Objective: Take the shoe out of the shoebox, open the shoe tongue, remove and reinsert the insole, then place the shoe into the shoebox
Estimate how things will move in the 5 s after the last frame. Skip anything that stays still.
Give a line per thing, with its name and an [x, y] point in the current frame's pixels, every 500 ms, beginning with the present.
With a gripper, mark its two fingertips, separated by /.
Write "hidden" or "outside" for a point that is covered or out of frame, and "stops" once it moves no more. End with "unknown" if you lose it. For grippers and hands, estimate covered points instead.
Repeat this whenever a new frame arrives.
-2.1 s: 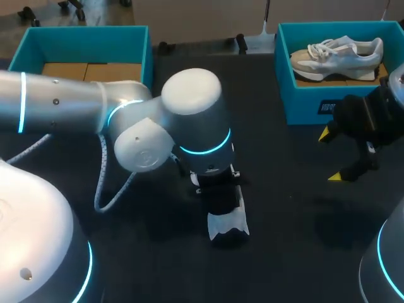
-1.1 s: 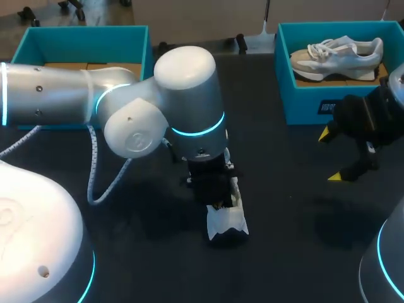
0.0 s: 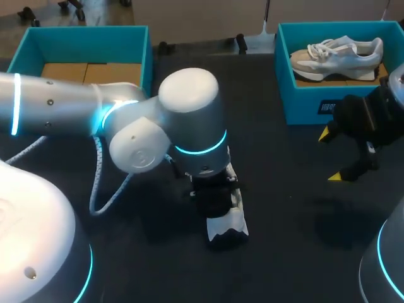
robot's left gripper: [220, 213]/[219, 213] [226, 213]/[226, 213] [230, 213]/[229, 214] [225, 201]/[224, 201] [220, 187]/[220, 187] [224, 186]/[213, 187] [232, 184]/[198, 188] [233, 181]/[199, 185] [233, 173]/[199, 177] [229, 153]/[194, 158] [220, 144]/[205, 146]

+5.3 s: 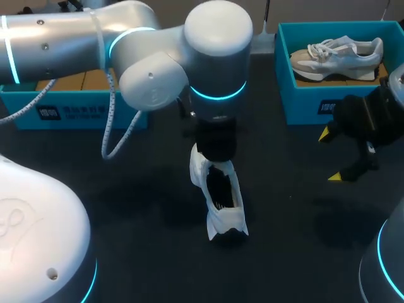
robot's left gripper: [222, 152]/[207, 154] [228, 168]/[213, 170] [225, 171]/[215, 172] [224, 179]/[220, 180] [223, 182]/[218, 183] [227, 166]/[201, 179] [225, 166]/[195, 184] [221, 165]/[204, 194] [214, 184]/[216, 219] [221, 200]/[233, 235] [222, 206]/[234, 239]

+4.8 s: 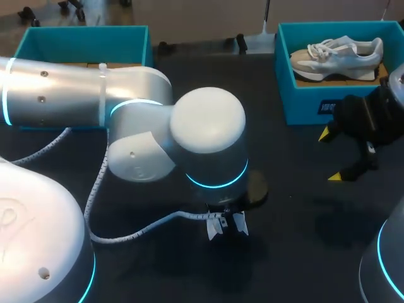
white sneaker with black logo: [218, 193] [218, 193] [218, 193] [215, 194] [216, 177] [210, 158] [203, 139] [191, 119] [156, 100] [108, 82] [61, 68]
robot's left gripper: [222, 204]/[234, 239] [225, 210]/[235, 239] [227, 219]/[233, 242] [229, 236]/[230, 242] [221, 224]/[221, 231] [209, 191]/[208, 198] [198, 174]/[197, 181] [186, 165]/[184, 172] [147, 146]/[146, 152] [96, 123]/[94, 129] [44, 107]/[41, 112]

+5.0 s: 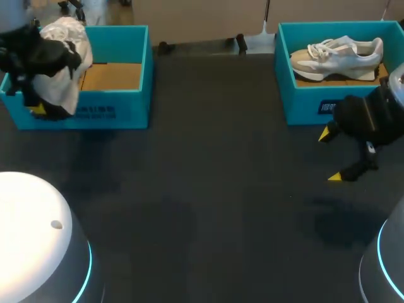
white sneaker with black logo: [61, 68] [31, 56] [18, 43] [14, 31] [19, 27] [25, 24] [34, 23] [42, 26] [53, 34] [59, 43] [65, 52]
robot's left gripper: [44, 107]/[41, 112] [10, 93]/[7, 98] outside outside [11, 52]/[9, 56] [11, 50]/[8, 54] [6, 50]/[1, 53] outside outside outside [13, 52]/[6, 51]

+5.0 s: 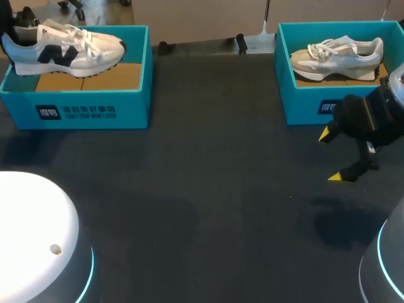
white sneaker with black logo: [65, 52] [74, 56] [83, 66] [86, 74] [85, 81] [85, 89] [84, 91] stops
robot's left gripper: [13, 52]/[6, 51] [24, 56]/[18, 55] [35, 69]/[29, 68] [38, 77]/[32, 77] [37, 87]/[31, 87] [36, 95]/[30, 95] [38, 101]/[32, 101] [47, 99]/[24, 95] [48, 86]/[19, 83] [37, 67]/[7, 66] [33, 54]/outside

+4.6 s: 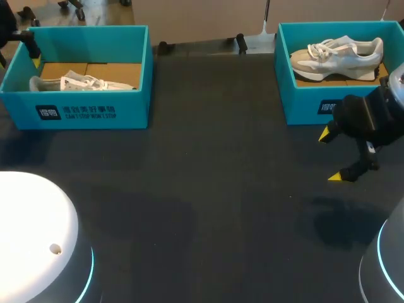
robot's left gripper: [35, 65]/[5, 65] [32, 49]/outside [33, 38]/outside stops
robot's right gripper: [332, 179]/[324, 144] [332, 179]/[324, 144] [337, 165]/[336, 132] [327, 117]/[343, 96] [329, 81]/[357, 71] [327, 82]/[358, 74] [341, 57]/[376, 57] [354, 37]/[388, 38] [350, 34]/[384, 34] [362, 28]/[396, 30] [373, 24]/outside

